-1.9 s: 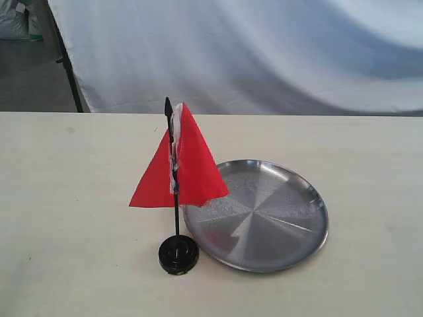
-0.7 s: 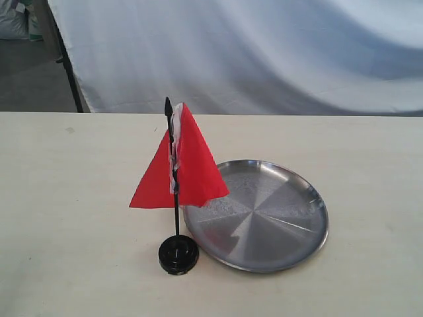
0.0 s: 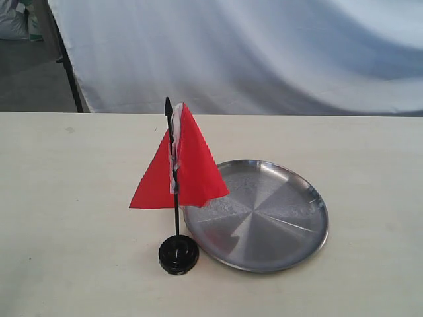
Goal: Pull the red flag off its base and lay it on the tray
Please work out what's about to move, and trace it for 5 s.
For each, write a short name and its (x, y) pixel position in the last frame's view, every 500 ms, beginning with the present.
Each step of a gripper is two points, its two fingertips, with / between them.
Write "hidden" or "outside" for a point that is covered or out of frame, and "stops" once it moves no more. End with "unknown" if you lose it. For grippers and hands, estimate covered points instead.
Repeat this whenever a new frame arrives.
red flag on black pole: (178, 168) (178, 168) (178, 168) (178, 168) (178, 168) (174, 169) (173, 170) (172, 170) (169, 167) (167, 164) (170, 169)
robot's right gripper: outside (331, 226)/(331, 226) (266, 299)/(266, 299) (232, 270)/(232, 270) (194, 269)/(219, 254) (172, 259)/(198, 241) (162, 243)/(189, 226) (166, 238)/(183, 226) (150, 218)/(168, 207) (153, 216)/(172, 207) (165, 237)/(183, 226)

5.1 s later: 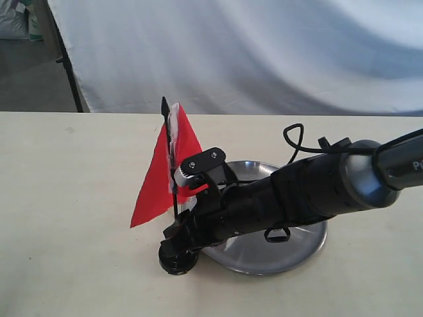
red flag on black pole: (171, 170) (184, 163) (193, 155) (189, 152) (188, 143) (221, 125) (265, 111) (290, 143) (279, 181) (278, 188) (278, 189)
robot's right gripper: (165, 237)/(183, 226) (171, 234)/(176, 231) (173, 233)/(176, 231) (170, 232)/(173, 230) (162, 218)/(165, 215) (195, 199)/(198, 197) (228, 179)/(231, 178) (241, 212)/(244, 212) (246, 240)/(257, 241) (229, 208)/(257, 211) (256, 128)/(257, 128)

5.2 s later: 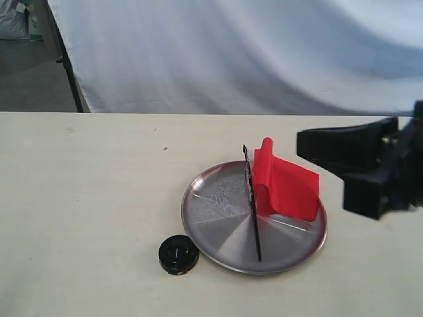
robot's right gripper: (300, 139)/(300, 138) (393, 280)/(393, 279) (403, 261)/(403, 261) (419, 255)/(420, 255) (420, 268)/(420, 267) outside (419, 280)/(419, 280) (421, 279)/(422, 279) (421, 279)/(422, 279) outside outside

